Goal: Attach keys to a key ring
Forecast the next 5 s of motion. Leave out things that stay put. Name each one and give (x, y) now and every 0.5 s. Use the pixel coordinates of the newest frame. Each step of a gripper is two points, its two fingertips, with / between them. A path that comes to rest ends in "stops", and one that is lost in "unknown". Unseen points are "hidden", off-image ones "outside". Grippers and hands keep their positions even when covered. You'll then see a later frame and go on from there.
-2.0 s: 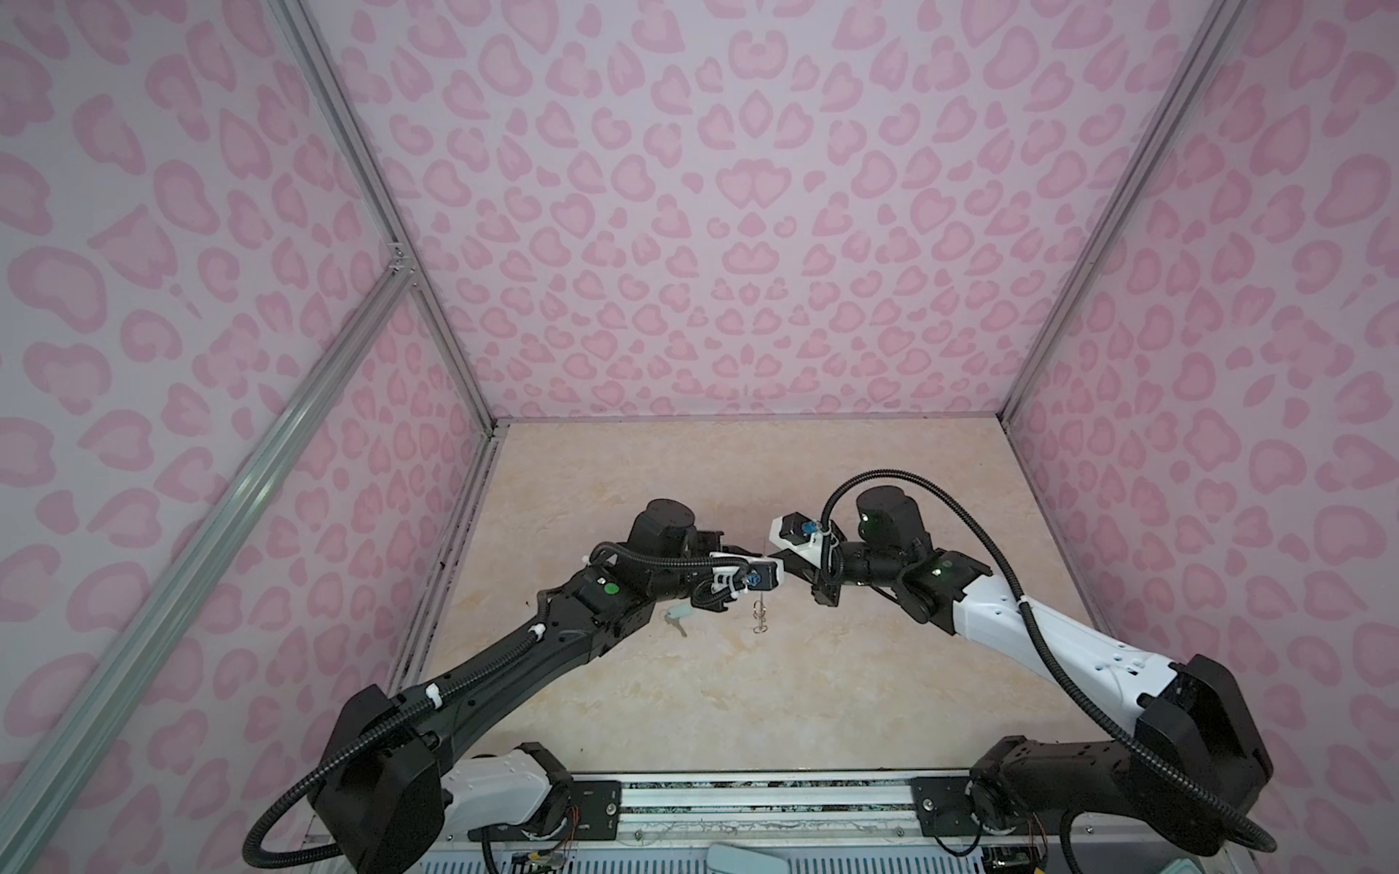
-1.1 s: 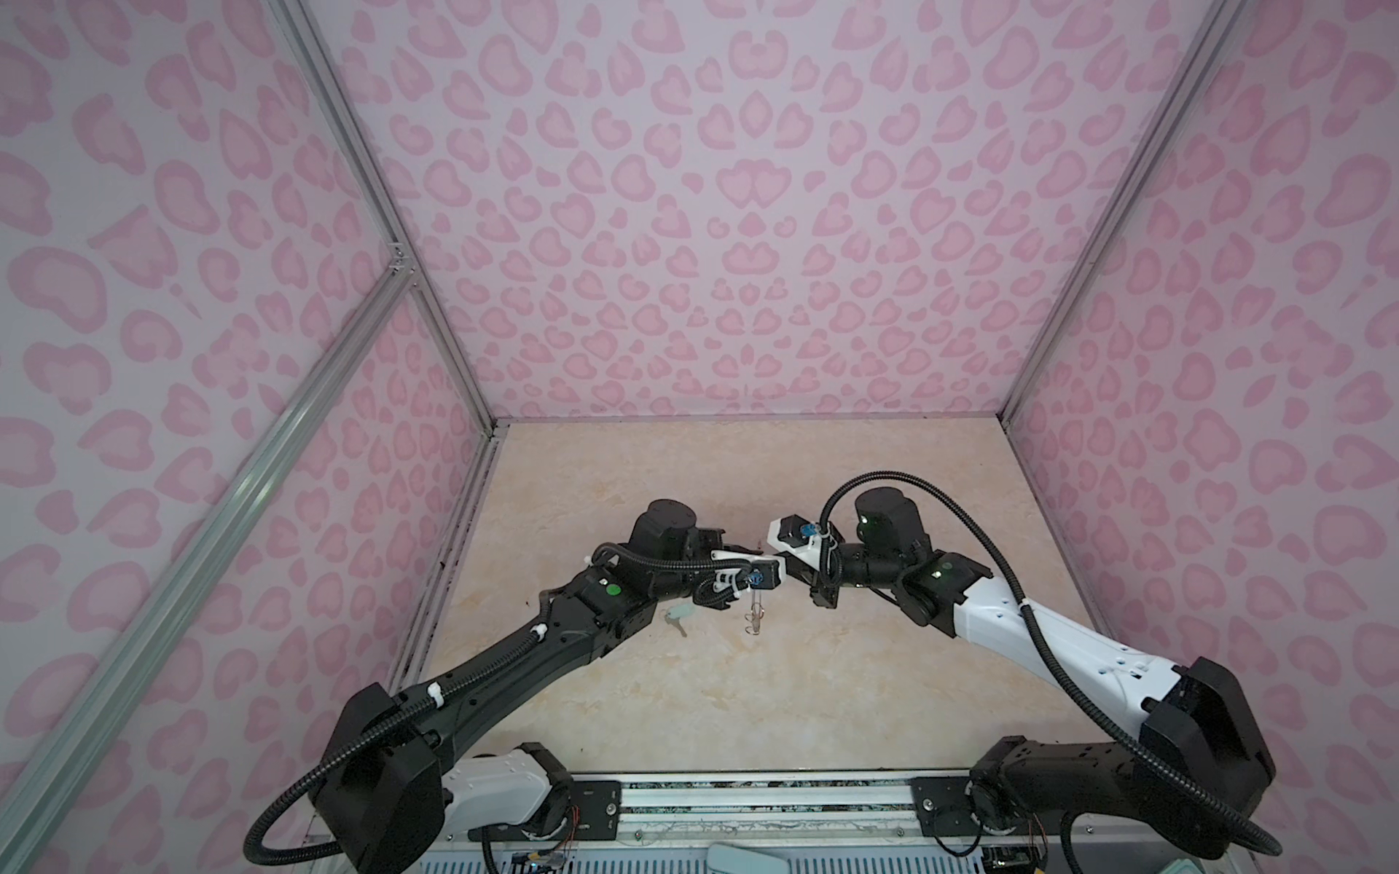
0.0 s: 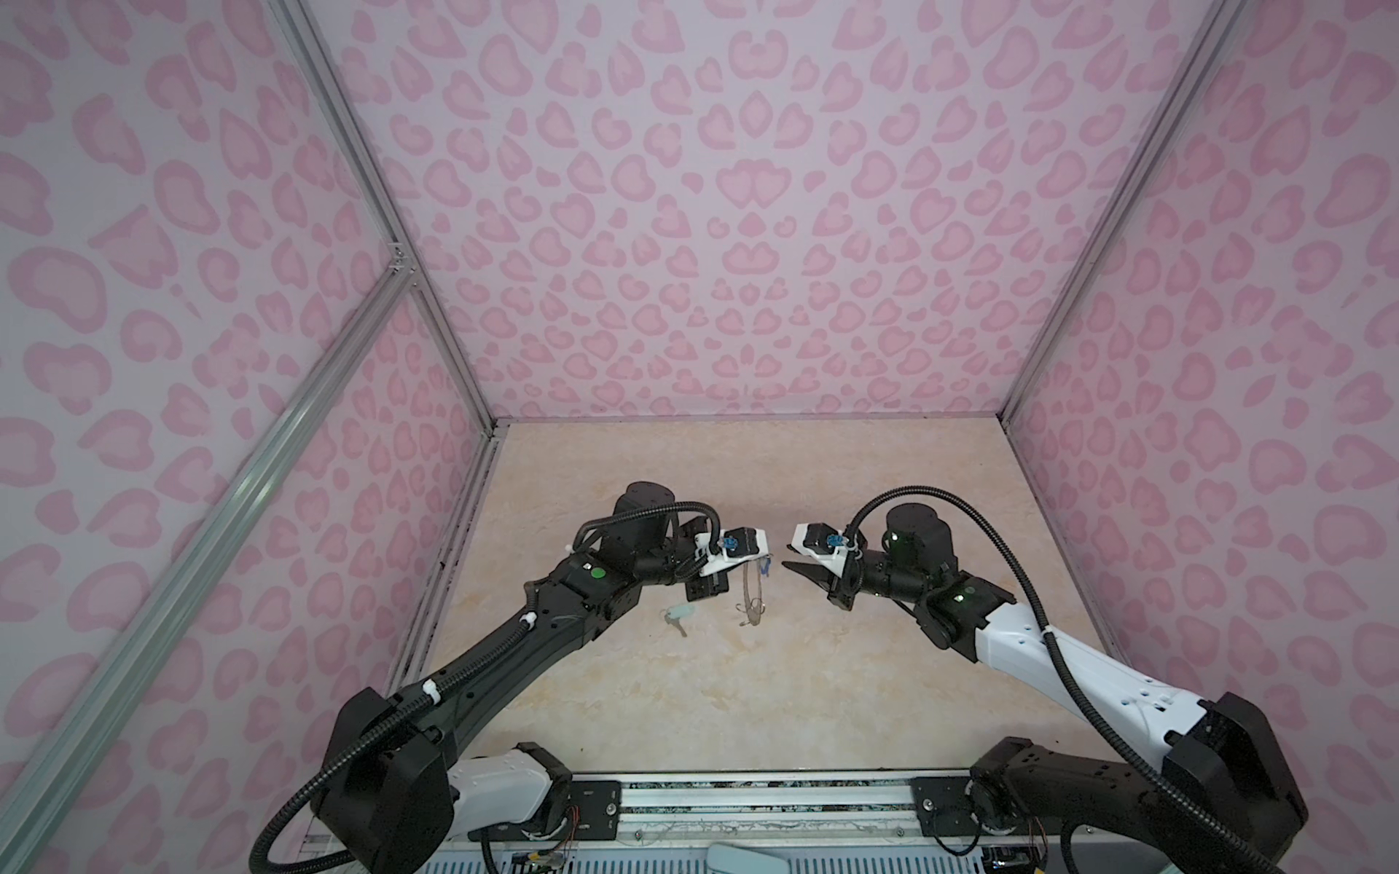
robot's left gripper: (757, 555)/(757, 555) (759, 547)/(759, 547) (760, 546)/(760, 546) (761, 546)/(761, 546) (760, 542)/(761, 542) (760, 544)/(760, 545) (760, 544)/(760, 545) (760, 543)/(760, 543) stops
robot's right gripper: (784, 563)/(788, 549) (781, 560)/(784, 550) (778, 558)/(782, 546) (781, 547)/(784, 536) (777, 545)/(780, 536) (775, 541)/(778, 531) (775, 548)/(776, 542) (775, 543)/(775, 543) (777, 542)/(777, 541) (797, 527)/(802, 517) (780, 535)/(782, 526)

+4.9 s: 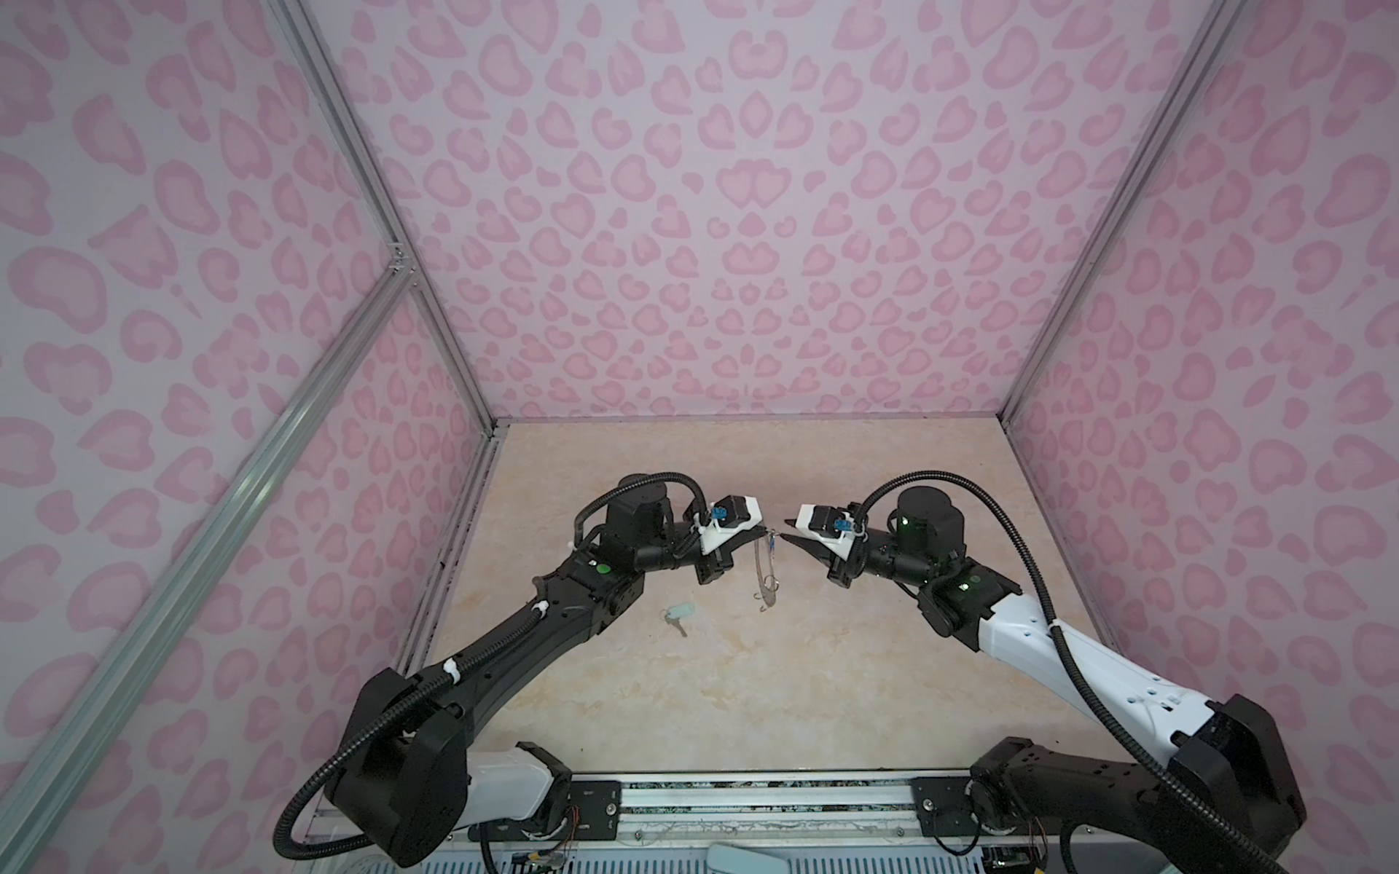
robot's right gripper: (782, 534)/(786, 523) (775, 539)/(776, 535) (776, 539)/(776, 539) (771, 539)/(771, 539) (787, 539)/(790, 531) (789, 545)/(792, 535) (777, 548)/(778, 544) (778, 550)/(778, 550) stops

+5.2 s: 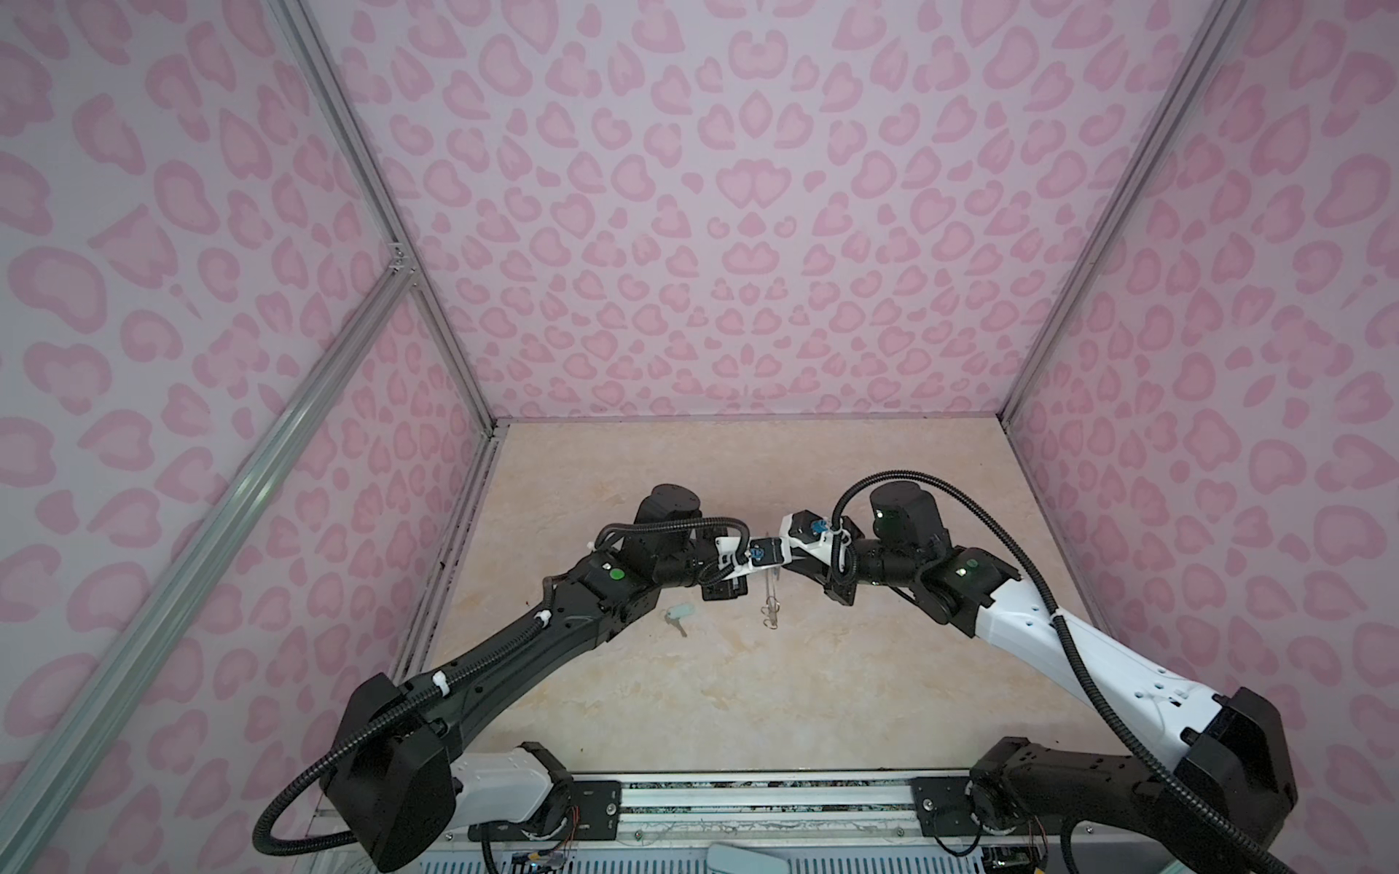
robot's left gripper: (771, 553)/(771, 553) (766, 538)/(766, 539) (769, 535)/(769, 535) (770, 535)/(770, 536) (769, 534)/(769, 534) (769, 532)/(770, 533) (772, 531)/(772, 531) (777, 525)/(777, 525) (783, 520)/(783, 520) (778, 520)/(778, 520) (781, 536)/(781, 536)
robot's right gripper: (782, 563)/(785, 552) (782, 561)/(786, 547) (783, 549)/(787, 539) (781, 544)/(783, 539) (779, 541)/(779, 540) (780, 540)/(782, 535) (780, 538)/(781, 537) (782, 536)/(782, 536) (783, 533)/(783, 533) (805, 540)/(810, 530) (797, 541)/(800, 531)

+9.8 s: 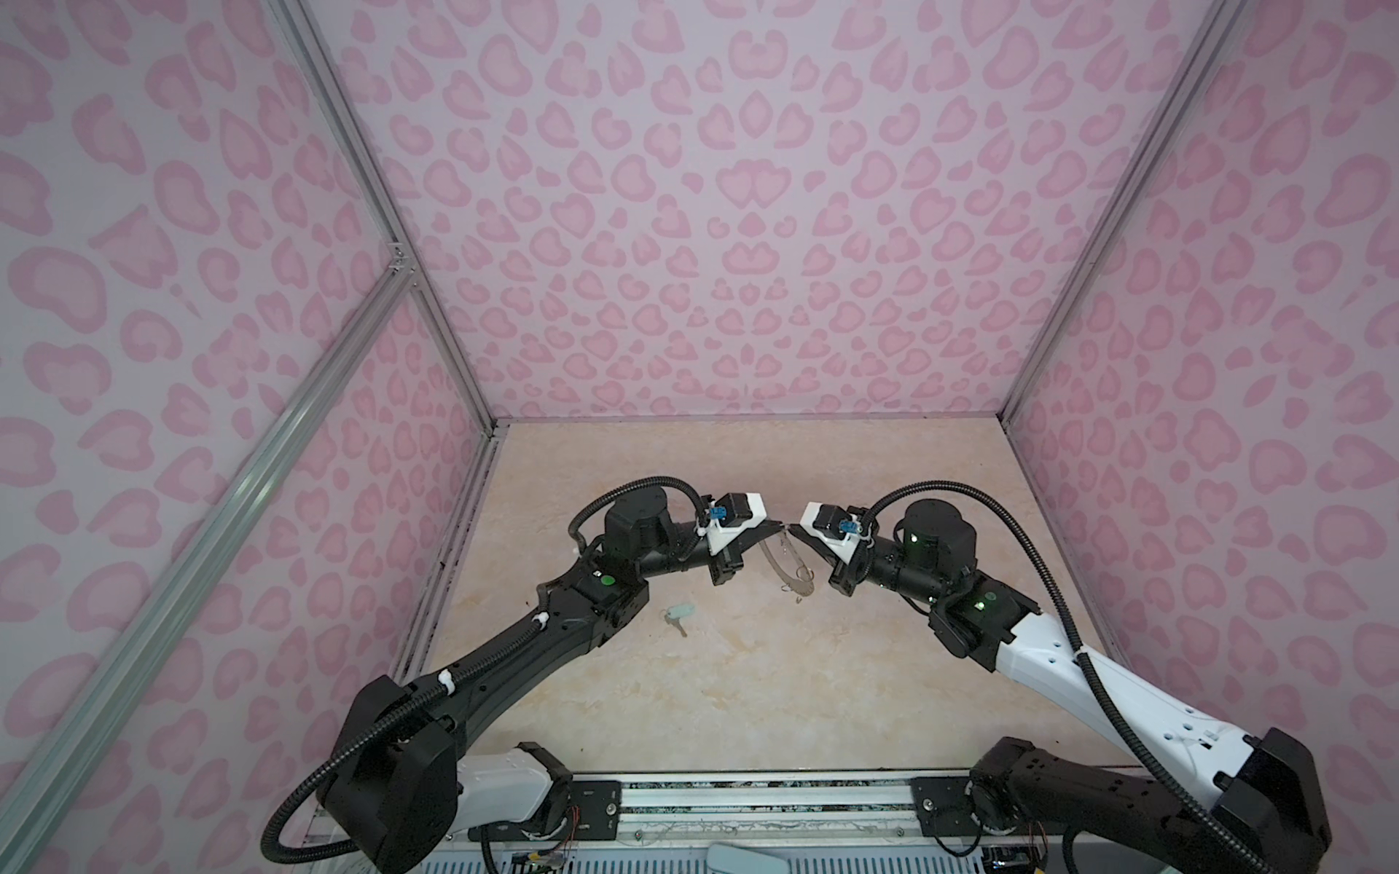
robot's right gripper: (790, 529)/(791, 528) (782, 536)/(782, 535) (795, 541)/(801, 529) (779, 550)/(786, 533) (782, 557)/(790, 537) (774, 550)/(780, 530) (769, 547)/(773, 533) (766, 548)/(772, 529) (771, 543)/(772, 540) (782, 538)/(783, 537) (782, 530)/(782, 529)

